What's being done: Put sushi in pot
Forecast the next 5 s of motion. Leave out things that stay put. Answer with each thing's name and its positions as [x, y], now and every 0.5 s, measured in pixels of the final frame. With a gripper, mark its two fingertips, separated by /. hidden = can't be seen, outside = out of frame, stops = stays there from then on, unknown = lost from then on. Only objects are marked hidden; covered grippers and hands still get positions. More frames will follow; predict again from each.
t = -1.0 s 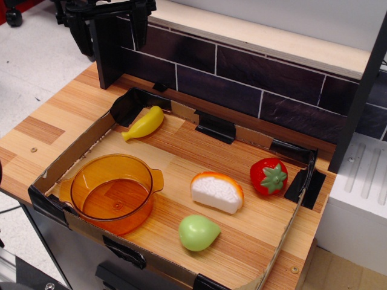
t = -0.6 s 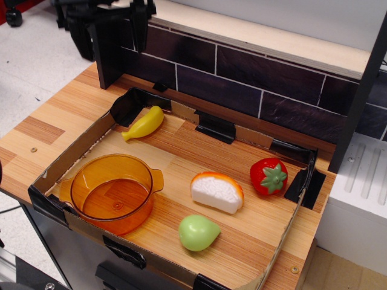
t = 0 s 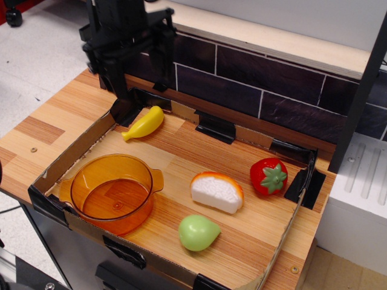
white and orange toy sushi: [217, 192] [217, 192] [217, 192] [217, 192] [217, 193] [215, 186] [192, 159] [140, 149] [115, 170] [107, 179] [107, 185]
black robot gripper: [122, 100]/[162, 82] [154, 143]/[186, 113] [186, 176]/[209, 141] [214, 200]/[231, 162] [225, 217]/[239, 181] [223, 212]/[236, 181] [198, 183]/[215, 156] [143, 175]/[167, 149] [117, 196]/[144, 169] [109, 205]/[134, 178] [104, 209]/[133, 178]

